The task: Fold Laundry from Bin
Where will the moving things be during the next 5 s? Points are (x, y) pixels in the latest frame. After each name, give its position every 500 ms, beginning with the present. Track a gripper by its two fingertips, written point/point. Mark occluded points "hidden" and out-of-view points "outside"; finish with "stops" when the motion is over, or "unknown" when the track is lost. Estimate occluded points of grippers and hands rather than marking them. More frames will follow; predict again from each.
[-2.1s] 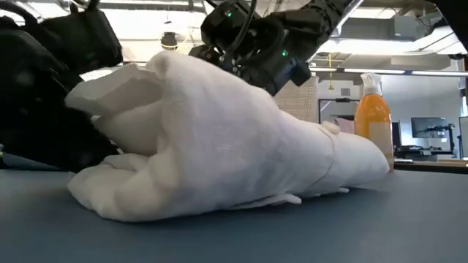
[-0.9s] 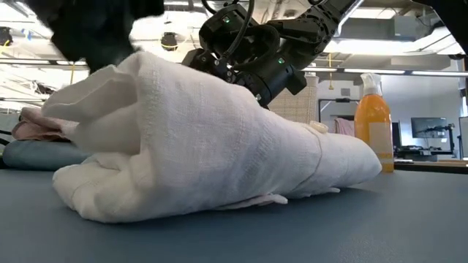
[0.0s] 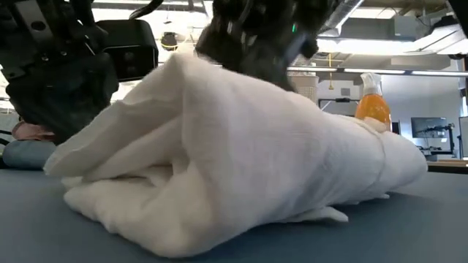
white button-up shirt: (227, 157) (227, 156) (228, 156) (228, 154) (228, 155) (228, 157) (236, 164) (238, 165) stops
robot's left gripper: (114, 206)/(109, 201) (123, 197)/(117, 191) (140, 189)/(138, 184) (154, 133)/(155, 125) (148, 99)/(145, 89) (78, 142)/(69, 141) (113, 148)/(109, 149) (94, 158)/(88, 161) (151, 141)/(150, 142) (117, 144)/(116, 149) (91, 129)/(91, 132)
robot's right gripper: (199, 145)/(190, 142) (238, 94)/(231, 104) (249, 133)/(249, 134) (256, 176)/(256, 176) (261, 88)/(261, 88) (286, 61)/(285, 62) (273, 154)/(272, 154) (275, 154)/(274, 154) (269, 149)/(268, 149) (272, 153)/(272, 153) (273, 153)/(272, 153)

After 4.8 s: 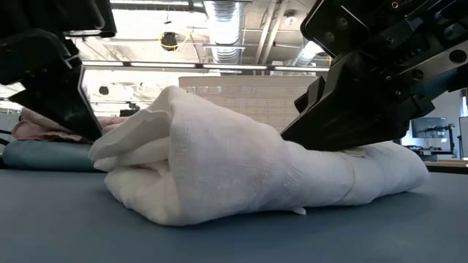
robot's left gripper: (102, 132)/(101, 138) (97, 121)/(95, 121) (118, 149)/(119, 151) (136, 148)/(137, 148) (114, 144)/(114, 144) (100, 137)/(97, 140) (98, 107)/(95, 111) (151, 151)/(151, 152) (149, 155)/(149, 156) (190, 94)/(193, 90) outside
robot's right gripper: (273, 153)/(272, 153) (273, 153)/(272, 153) (278, 155)/(277, 156) (281, 156)/(280, 156) (282, 159)/(281, 159) (282, 159)/(281, 159) (282, 159)/(281, 160) (283, 159)/(282, 159) (282, 70)/(280, 72) outside outside/(455, 110)

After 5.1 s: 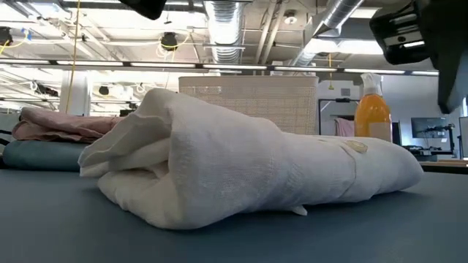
white button-up shirt: (238, 164) (238, 164) (241, 166) (253, 170) (262, 155) (249, 88) (268, 76) (273, 68) (257, 45) (156, 32) (132, 30)
robot's left gripper: outside (169, 123)/(104, 141) (162, 168)/(107, 206) (160, 220)/(132, 245) (185, 190)/(184, 190) outside outside outside outside outside outside
robot's right gripper: outside/(444, 108) outside/(411, 113) outside/(392, 118) (451, 112)/(380, 114) outside/(394, 75) outside/(435, 22) (445, 3)/(387, 18) (301, 89)/(301, 89) (256, 129)/(256, 129) outside outside

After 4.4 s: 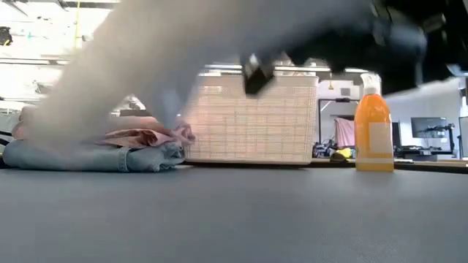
white button-up shirt: (161, 33) (137, 30) (113, 27) (102, 26) (141, 28) (200, 21) (228, 14) (233, 11) (239, 9) (235, 8) (246, 4)
robot's left gripper: outside outside (210, 29)/(211, 16) (168, 27)/(170, 20) outside outside (164, 45)/(162, 9) (200, 31)/outside (233, 9)/outside (232, 1)/outside outside
robot's right gripper: (202, 4)/(201, 4) outside outside (124, 19)/(123, 20) outside (197, 1)/(197, 1) outside outside outside (226, 18)/(226, 20) (222, 77)/(222, 78)

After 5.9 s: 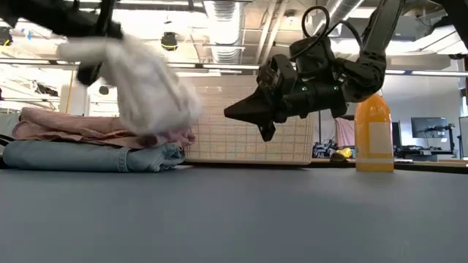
white button-up shirt: (145, 88) (111, 100) (92, 106) (93, 108) stops
robot's left gripper: (151, 53)/(152, 51) (113, 87)/(115, 86) (98, 108)/(103, 106) (91, 78)/(103, 71) (135, 86)/(144, 81) (146, 113)/(155, 112) (147, 117)/(157, 116) (146, 99)/(156, 98) (166, 82)/(174, 80) (168, 86)/(176, 85) (169, 86)/(176, 86)
robot's right gripper: (225, 111)/(225, 111) (224, 108)/(224, 109) (224, 106)/(223, 107) (219, 96)/(219, 97) (174, 102)/(174, 102) (158, 126)/(158, 127) (153, 126)/(153, 126) (215, 44)/(216, 45) (243, 94)/(244, 95) (227, 131)/(236, 134) (218, 157)/(223, 156)

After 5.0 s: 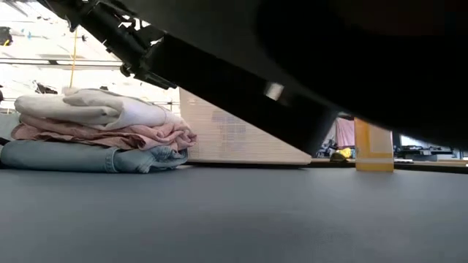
plain white cloth: hidden hidden (227, 69) (281, 9) (319, 76) (303, 139) (298, 152) (297, 154) (305, 149) (327, 131) (340, 121)
robot's left gripper: (169, 86)/(176, 86) (168, 87)/(175, 87) (168, 86)/(175, 87) (166, 60)/(172, 58) (194, 20)/outside (223, 74)/(225, 54) (259, 92)/(268, 73) (275, 77)/(283, 61) (273, 80)/(282, 64) (283, 23)/outside outside
robot's right gripper: (218, 157)/(223, 156) (214, 119)/(215, 119) (228, 33)/(228, 33) outside (330, 3)/(328, 5) (296, 84)/(295, 94) (344, 65)/(328, 91) (425, 127)/(393, 128) (390, 160)/(378, 157) outside (337, 22)/(335, 24)

